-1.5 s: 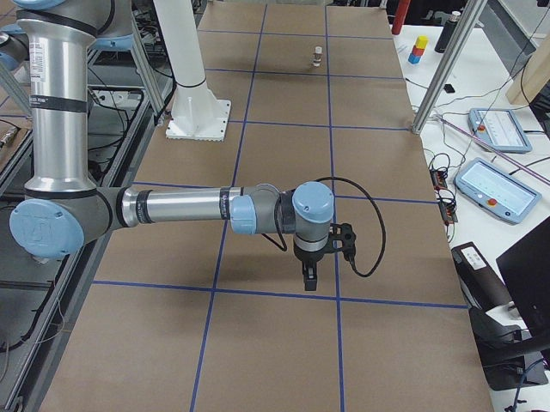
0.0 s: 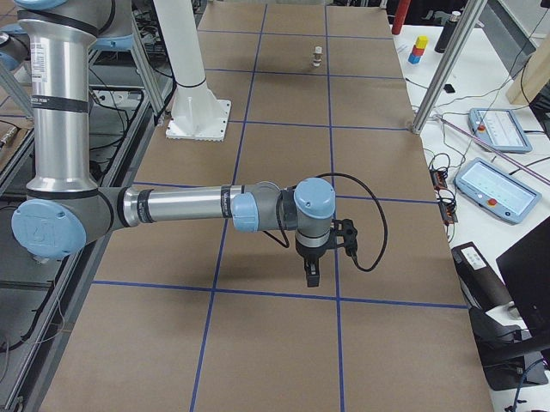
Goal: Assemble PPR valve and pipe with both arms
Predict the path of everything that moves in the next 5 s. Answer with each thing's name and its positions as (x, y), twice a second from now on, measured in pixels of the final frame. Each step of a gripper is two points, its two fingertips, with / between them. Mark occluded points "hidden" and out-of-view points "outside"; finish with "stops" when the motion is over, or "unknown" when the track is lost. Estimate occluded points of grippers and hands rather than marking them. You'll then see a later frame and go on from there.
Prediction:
white PPR valve: (317, 57) (317, 57) (317, 57) (317, 57) (317, 57) (316, 59) (313, 67) (309, 75) (306, 85) (302, 101) (299, 113)
robot's left gripper: outside (312, 19)/(308, 26) (314, 36)/(311, 44) (320, 46)/(317, 55) (317, 51)/(315, 60) (317, 53)/(314, 60) (316, 54)/(314, 58) (316, 54)/(315, 59) (304, 82)/(304, 87) (300, 102)/(301, 108) (296, 109)/(297, 115)

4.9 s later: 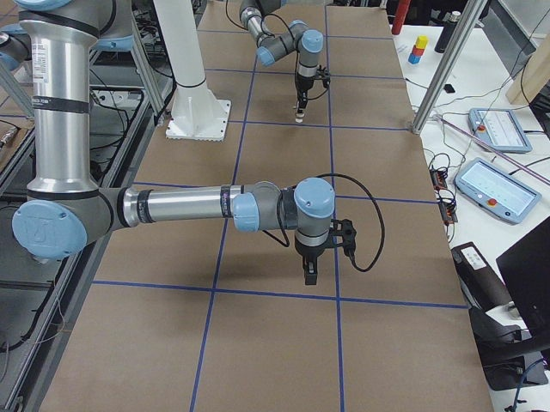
robot's left gripper: (297, 108)/(298, 114) (296, 111)/(296, 117) (296, 108)/(296, 118) (299, 97)/(300, 108) (304, 64)/(302, 75) (318, 31)/(312, 41) (324, 7)/(316, 15) stops
robot's right gripper: (307, 251)/(309, 280) (307, 251)/(309, 280) (308, 251)/(309, 280) (308, 251)/(310, 280) (307, 237)/(309, 266) (309, 211)/(308, 238) (304, 194)/(302, 217) (293, 188)/(291, 208) (283, 188)/(281, 207) (277, 190)/(275, 209) (274, 195)/(273, 209)

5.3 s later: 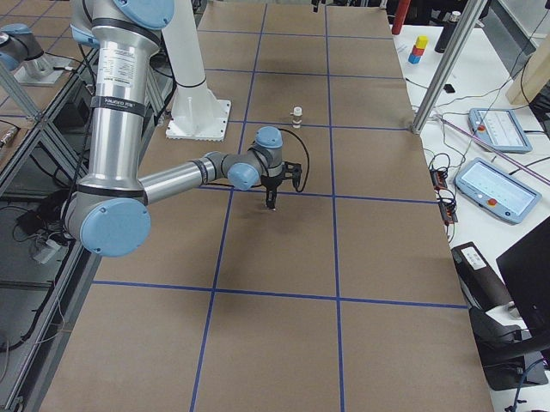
small metal pipe fitting: (271, 204) (277, 193) (284, 181) (290, 167) (295, 144) (301, 120) (300, 109) (297, 102) stops
robot's left gripper: (322, 5)/(315, 13) (322, 5)/(315, 13) (322, 5)/(314, 12) outside/(314, 3) outside stops
robot's right gripper: (273, 197)/(272, 208) (273, 198)/(272, 206) (276, 190)/(276, 196) (295, 157)/(294, 163) (304, 124)/(303, 129) (307, 101)/(305, 106) (303, 96)/(301, 99) (299, 99)/(297, 102) stops

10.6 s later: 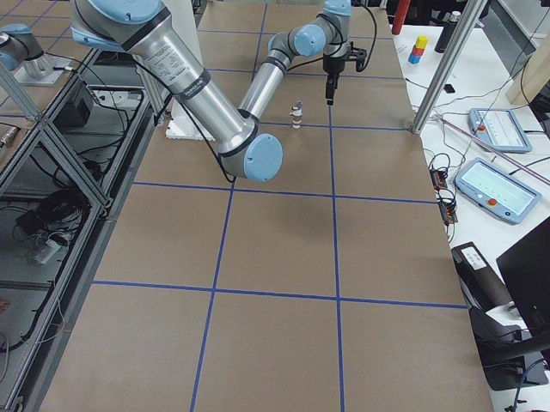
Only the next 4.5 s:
robot's right gripper: (334, 91)/(330, 106) (347, 136)/(351, 155) (335, 208)/(343, 231) (314, 256)/(322, 284) (308, 264)/(315, 293) (306, 252)/(311, 282) stops

